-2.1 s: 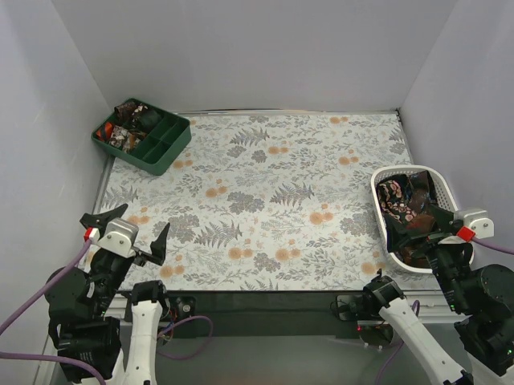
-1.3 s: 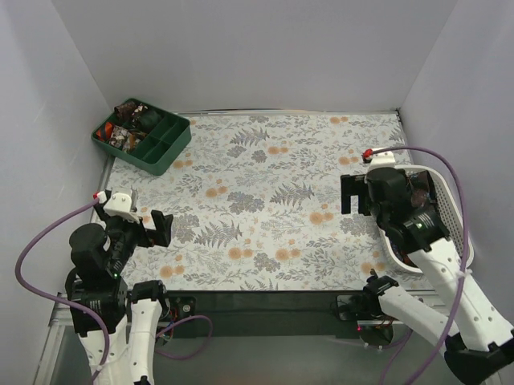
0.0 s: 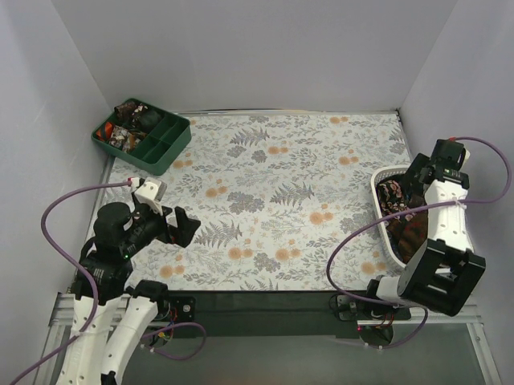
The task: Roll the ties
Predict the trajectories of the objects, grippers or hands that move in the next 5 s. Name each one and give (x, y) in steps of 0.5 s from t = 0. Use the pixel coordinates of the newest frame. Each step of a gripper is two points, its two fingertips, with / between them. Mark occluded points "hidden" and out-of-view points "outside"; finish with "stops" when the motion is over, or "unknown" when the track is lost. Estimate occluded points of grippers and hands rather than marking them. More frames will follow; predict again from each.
dark brown patterned tie: (411, 192) (411, 191) (401, 187) (390, 182) (373, 182) (345, 188) (334, 191) (334, 191) (334, 189) (327, 182) (319, 175)
white perforated basket: (421, 217) (421, 217) (419, 217) (418, 216) (413, 215) (404, 211) stops
pile of floral and brown ties: (407, 218) (407, 218) (407, 218) (406, 218) (401, 217) (390, 216) (385, 215) stops
robot's right gripper: (410, 188)/(436, 202) (411, 186)/(431, 195) (410, 196)/(428, 205) (416, 183)/(418, 184) (358, 162)/(360, 162) (277, 198)/(295, 184) (339, 154)/(368, 159) (353, 164)/(376, 182) (349, 164)/(363, 181) (355, 165)/(360, 172) (385, 160)/(387, 162)

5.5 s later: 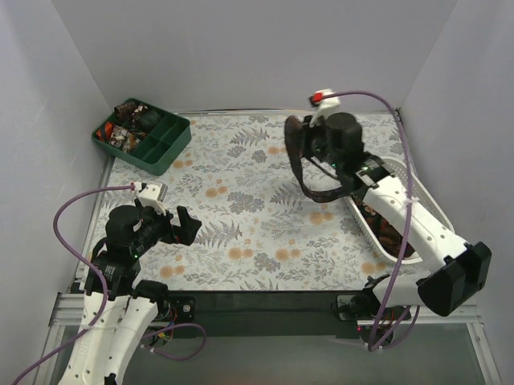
dark brown patterned tie: (312, 168) (292, 166) (272, 163) (252, 160) (244, 181) (236, 201) (229, 217) stops
white perforated basket: (400, 210) (400, 210) (400, 210) (400, 210) (400, 210) (400, 210) (401, 210) (408, 210) (415, 209) (419, 209) (419, 209)
pile of floral and brown ties: (385, 215) (386, 212) (387, 210) (387, 207) (387, 207) (387, 207) (389, 207) (396, 208) (404, 208) (409, 209) (409, 209)
robot's left gripper: (173, 215)/(202, 221) (167, 211)/(197, 217) (157, 207)/(189, 212) (157, 206)/(189, 210) (157, 206)/(189, 210) (152, 211)/(184, 213) (167, 209)/(197, 208) (172, 206)/(201, 205) (169, 205)/(199, 207) (173, 200)/(202, 209) (172, 197)/(199, 210)
robot's right gripper: (294, 135)/(295, 135) (208, 187)/(209, 186) (192, 148)/(194, 146) (244, 102)/(246, 101) (222, 139)/(223, 138) (192, 217)/(202, 194) (297, 193)/(314, 187) (348, 196)/(367, 200) (311, 183)/(329, 185) (296, 187)/(309, 188) (295, 190)/(300, 190)

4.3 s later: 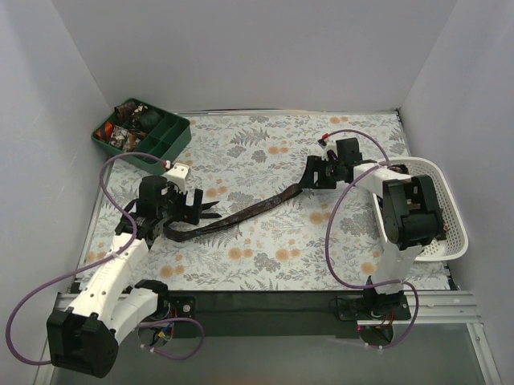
robot's left gripper: (173, 201)/(202, 209) (172, 198)/(200, 210) (177, 195)/(200, 212) (186, 196)/(203, 218) (192, 207)/(197, 214) (150, 172)/(153, 173) (136, 182)/(140, 182) (136, 210)/(151, 203) (125, 206)/(145, 194) (133, 202)/(151, 190) (141, 228)/(155, 217)
robot's right gripper: (298, 186)/(312, 187) (294, 189)/(302, 189) (296, 190)/(297, 190) (296, 190)/(297, 190) (297, 192)/(298, 192) (312, 190)/(313, 190) (321, 199)/(322, 200) (326, 201)/(340, 206) (334, 198)/(348, 201) (317, 199)/(328, 201) (316, 202)/(324, 203)

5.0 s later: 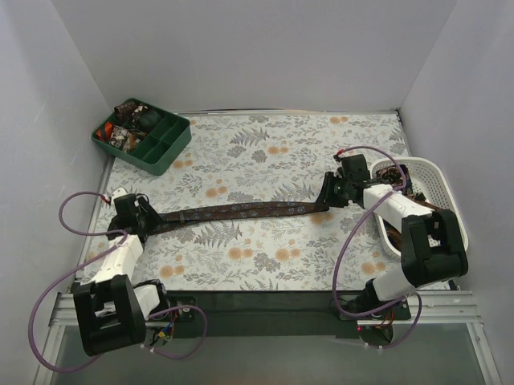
robot's left gripper: (141, 229)/(155, 218) (142, 217)/(157, 209) (134, 204)/(150, 195) (133, 199)/(145, 191) (137, 201)/(143, 197) (135, 197)/(138, 195) (135, 207)/(137, 206) (128, 222)/(137, 213) (165, 172)/(190, 177) (231, 192)/(241, 214) (243, 202)/(246, 224)
robot's right gripper: (317, 202)/(324, 203) (329, 206)/(335, 209) (327, 208)/(339, 211) (316, 212)/(333, 214) (316, 213)/(333, 214) (316, 212)/(333, 214) (316, 208)/(333, 209) (309, 206)/(326, 204) (307, 206)/(331, 201) (308, 202)/(334, 197) (310, 206)/(337, 201)

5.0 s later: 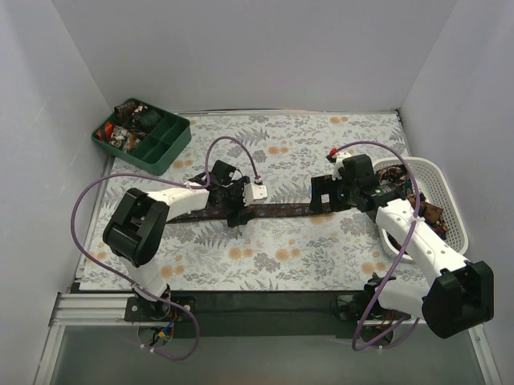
robot's left gripper: (243, 201)/(247, 224) (252, 201)/(253, 216) (254, 208)/(254, 216) (251, 214)/(251, 222) (250, 215)/(251, 223) (250, 215)/(251, 223) (251, 215)/(251, 223) (251, 215)/(251, 223) (244, 212)/(246, 225) (272, 211)/(274, 232) (286, 205)/(289, 224)
robot's right gripper: (311, 206)/(337, 201) (312, 209)/(338, 204) (314, 211)/(339, 205) (323, 210)/(335, 209) (331, 217)/(336, 217) (329, 209)/(340, 210) (327, 211)/(335, 212) (325, 207)/(332, 208) (328, 210)/(329, 210) (322, 206)/(344, 210) (321, 204)/(345, 207)

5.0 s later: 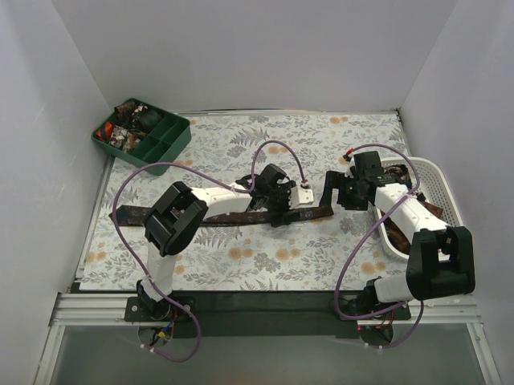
robot's left gripper: (287, 204)/(289, 223) (289, 212)/(290, 218) (288, 215)/(288, 220) (286, 217)/(286, 222) (285, 218)/(286, 223) (272, 209)/(279, 225) (297, 216)/(299, 217) (306, 212)/(308, 213) (306, 218)/(307, 218) stops
robot's right gripper: (321, 204)/(344, 207) (320, 203)/(341, 205) (320, 211)/(336, 213) (321, 214)/(331, 216) (325, 219)/(327, 220) (325, 219)/(326, 219) (328, 217)/(330, 217) (331, 217)/(333, 217) (332, 217)/(333, 217) (332, 210)/(333, 210) (313, 207)/(314, 207)

